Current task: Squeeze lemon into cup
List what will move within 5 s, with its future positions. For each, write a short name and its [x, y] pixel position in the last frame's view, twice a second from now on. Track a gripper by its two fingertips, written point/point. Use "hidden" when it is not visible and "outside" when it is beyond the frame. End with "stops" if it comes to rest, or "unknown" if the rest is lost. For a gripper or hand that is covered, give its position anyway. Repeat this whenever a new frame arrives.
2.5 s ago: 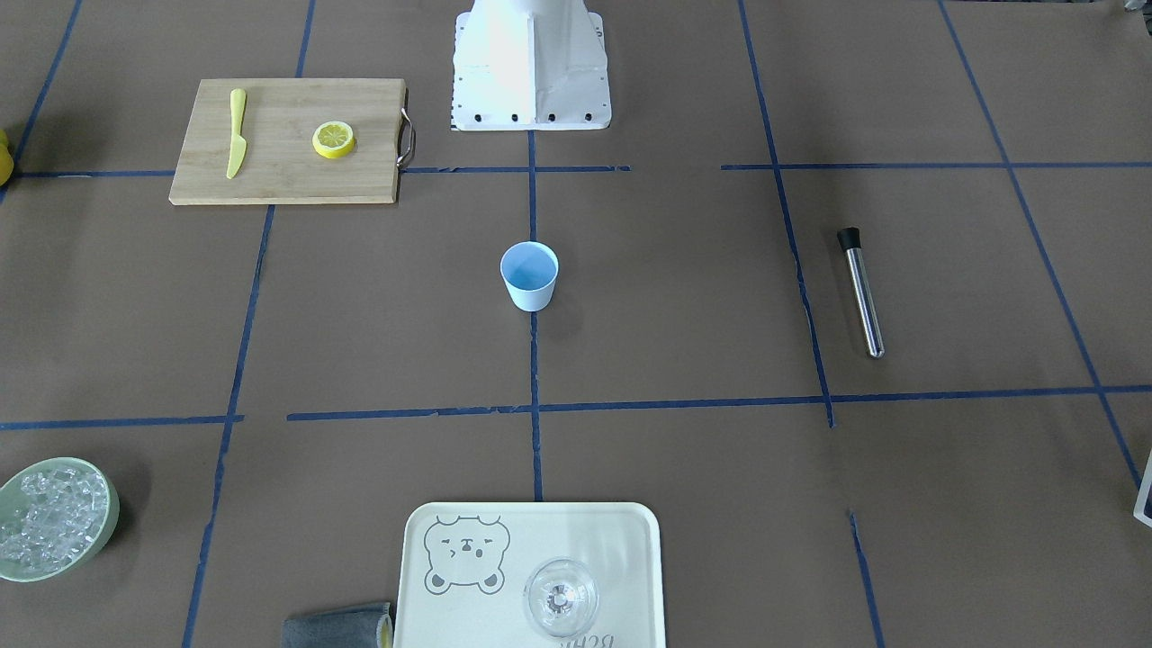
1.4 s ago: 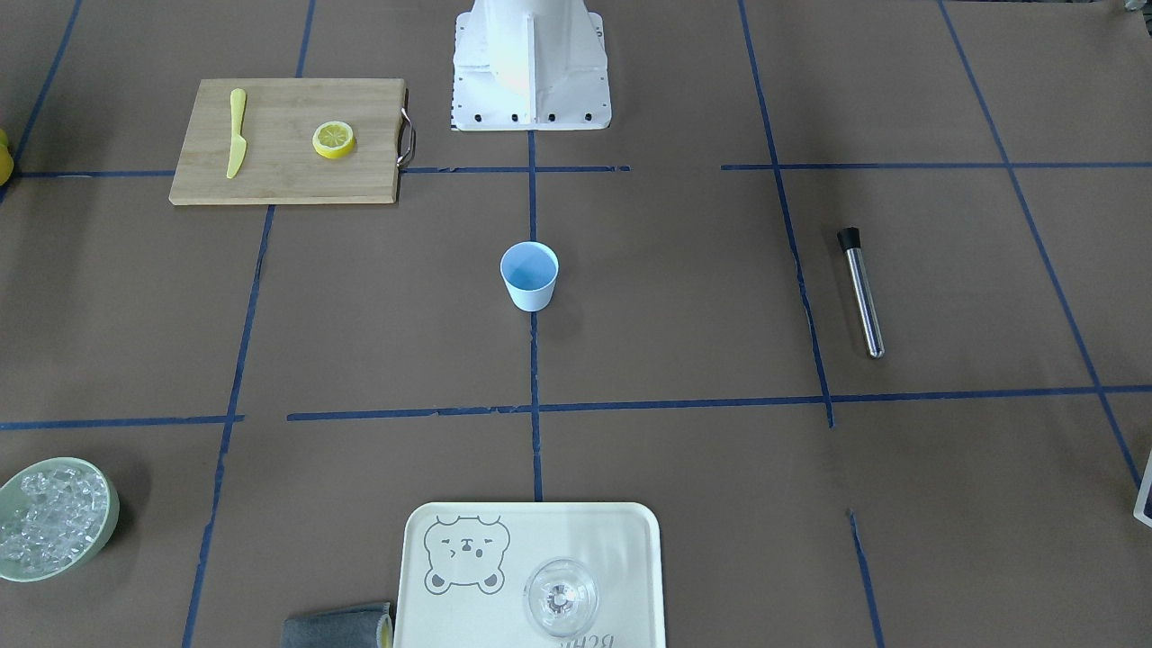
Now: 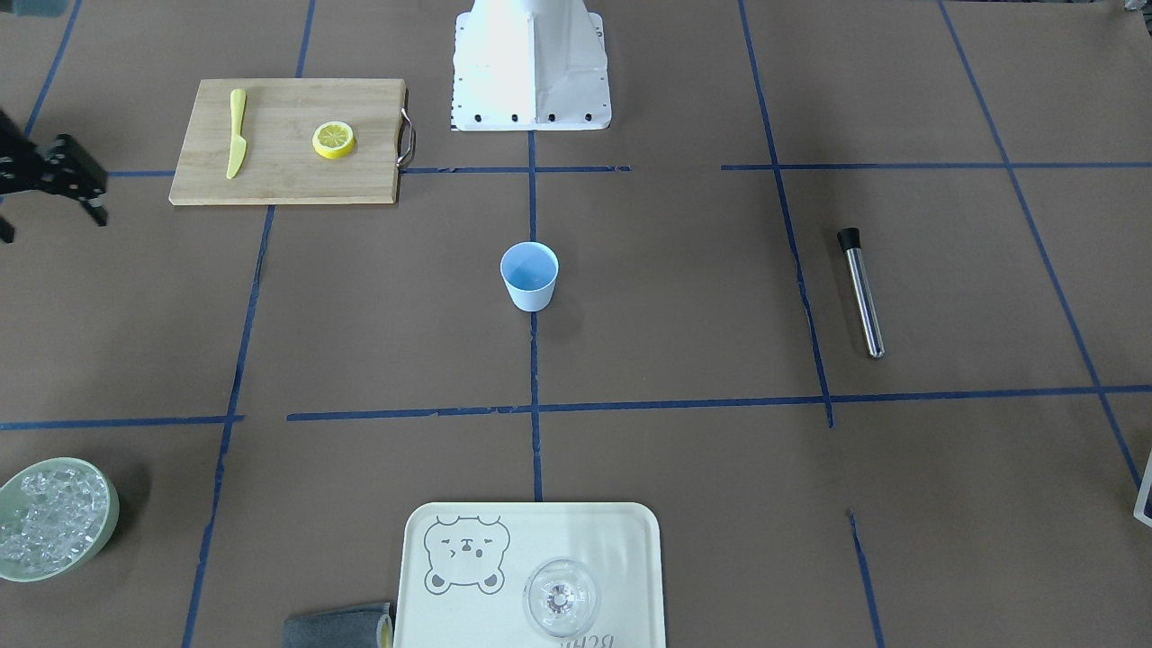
robot's right gripper: [98, 222]/[12, 237] [278, 174]/[207, 179] [352, 144]/[289, 146] [374, 145]/[316, 148] [375, 150]/[319, 153] [369, 148]/[312, 151] [360, 139]/[303, 142] [361, 139]/[305, 142] [361, 139]/[306, 142] [362, 140]/[309, 143] [357, 143]/[320, 146]

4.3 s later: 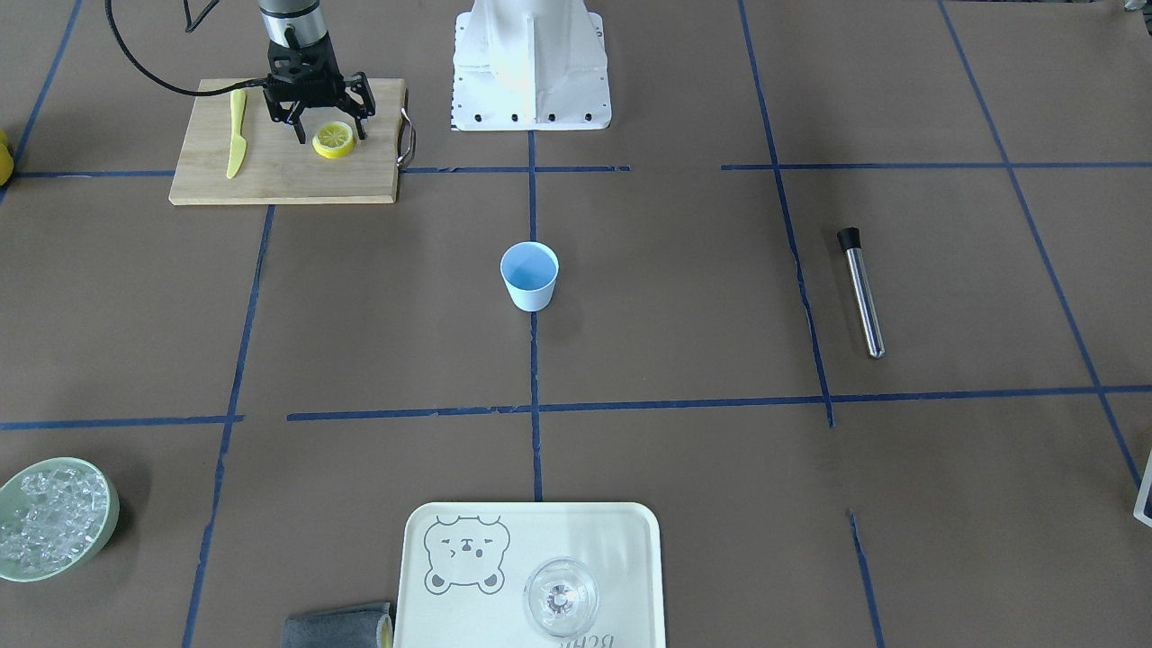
yellow lemon piece: [333, 137] [338, 133] [344, 130] [349, 126] [398, 143] [450, 161] [488, 183] [505, 212] [523, 241] [531, 258] [533, 268]
robot's right gripper: [362, 140]/[307, 143] [360, 141]/[316, 144] [359, 140]/[325, 142] [364, 127]/[337, 129] [423, 115]/[398, 115] [492, 170]/[465, 168] [544, 252]/[517, 249] [538, 264]/[512, 261] [537, 259]/[520, 257] [563, 253]/[499, 248] [544, 248]/[476, 248]

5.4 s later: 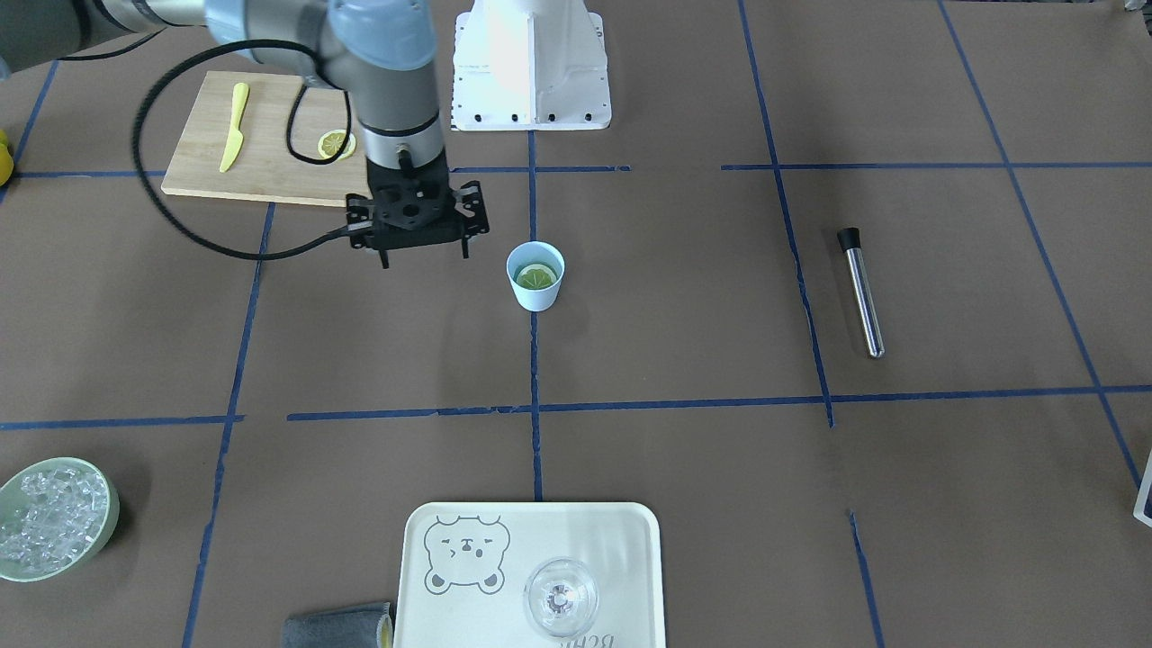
robot's left gripper: outside outside outside outside/[1149, 223] [1038, 291]/[970, 275] [972, 323]/[901, 288] [955, 335]/[887, 306] [901, 341]/[841, 337] [906, 336]/[853, 337] [902, 341]/[851, 341] [877, 340]/[847, 341]
robot's right gripper: [416, 268]/[340, 282] [210, 300]/[121, 325] outside outside outside stops

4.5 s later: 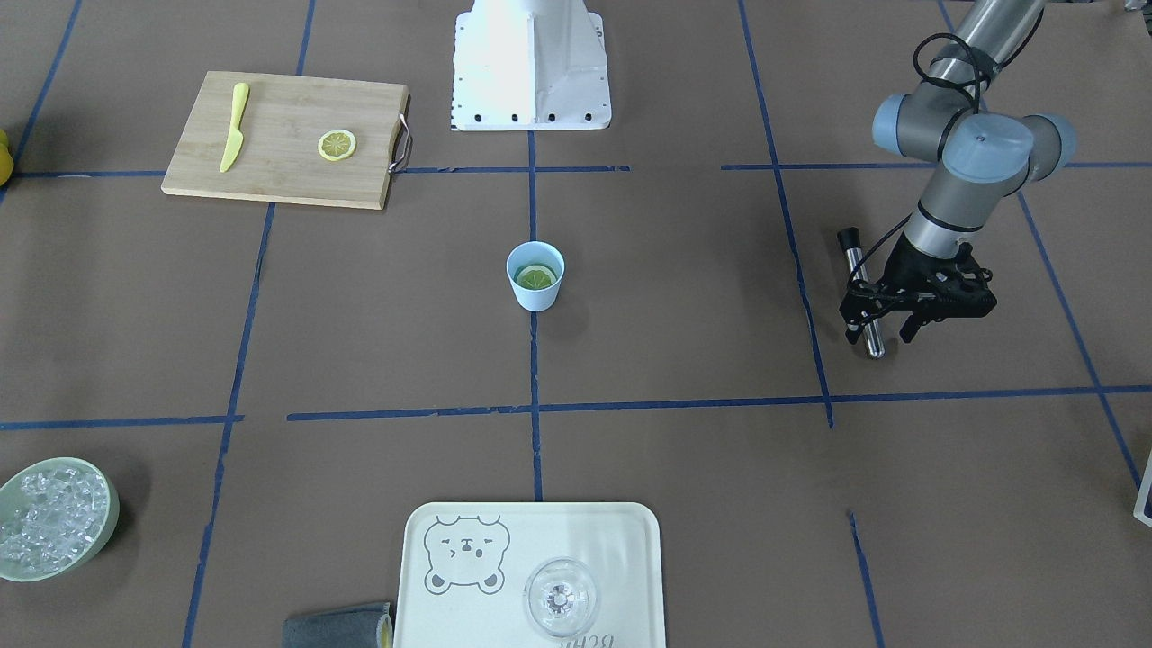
steel muddler with black tip: [862, 292] [849, 288] [836, 284] [799, 278] [737, 270] [658, 250] [583, 232] [554, 245] [533, 257] [522, 267] [516, 248]
robot's left gripper: [903, 341]/[851, 341] [879, 341]/[848, 341] [856, 334]/[839, 334] [825, 336]/[807, 332] [747, 319]/[727, 303] [655, 240]/[638, 216] [572, 231]/[555, 209] [527, 251]/[511, 232] [508, 245]/[493, 227] [507, 273]/[492, 256] [512, 284]/[497, 269]

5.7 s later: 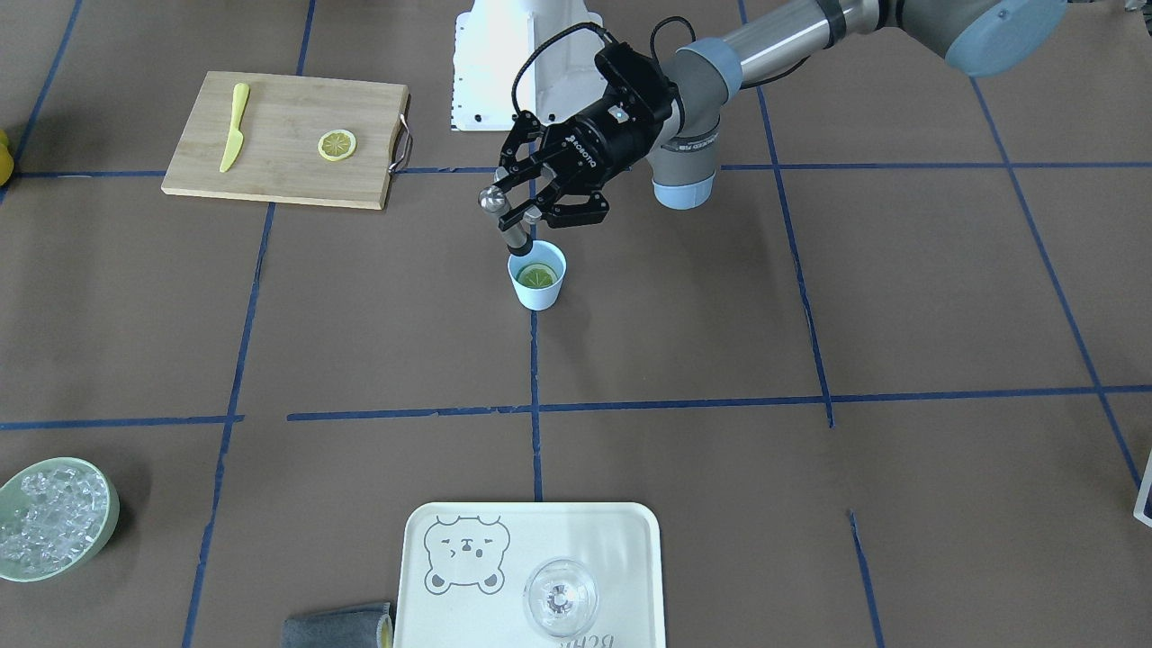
steel muddler with black tip: [508, 221] [562, 238] [640, 271] [734, 299] [869, 298] [904, 264] [905, 261] [891, 272] [878, 283] [873, 286] [869, 288]
robot's left gripper: [495, 221]/[479, 201] [552, 262]/[532, 246] [623, 323]/[602, 314] [729, 350]/[708, 345] [871, 346]/[847, 341] [917, 310]/[896, 304] [914, 306]/[895, 305] [903, 319]/[884, 319] [889, 332]/[870, 332] [903, 329]/[851, 326] [996, 331]/[926, 311]

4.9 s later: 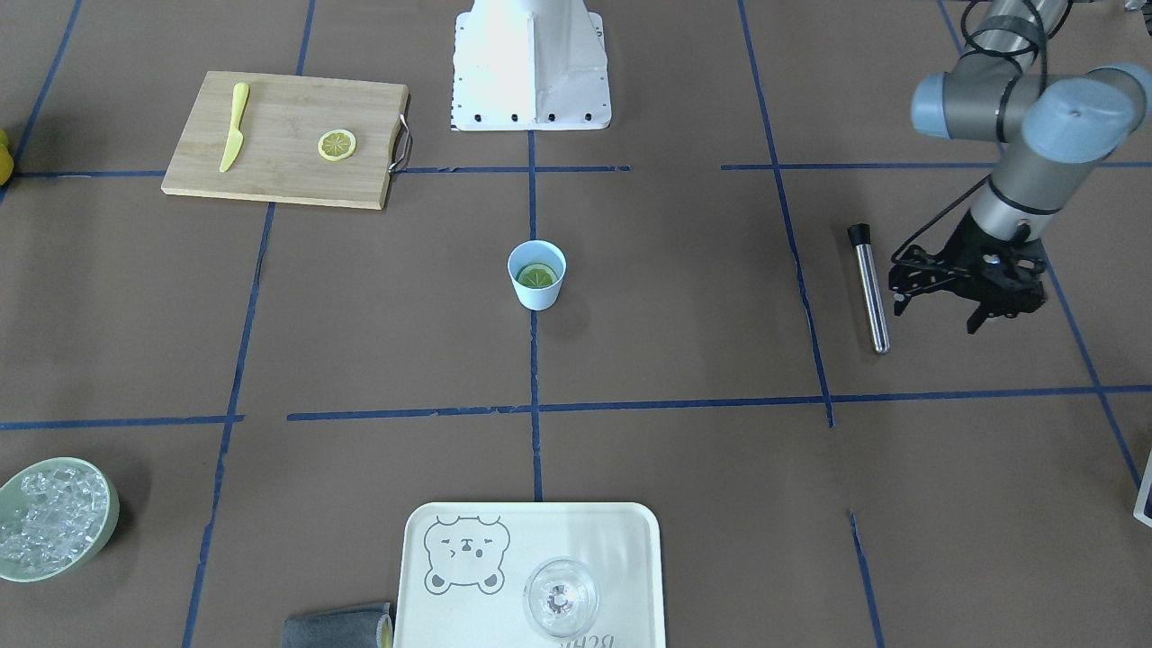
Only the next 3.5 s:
robot's left gripper: [951, 329]/[886, 314] outside/[1124, 287] outside outside stops

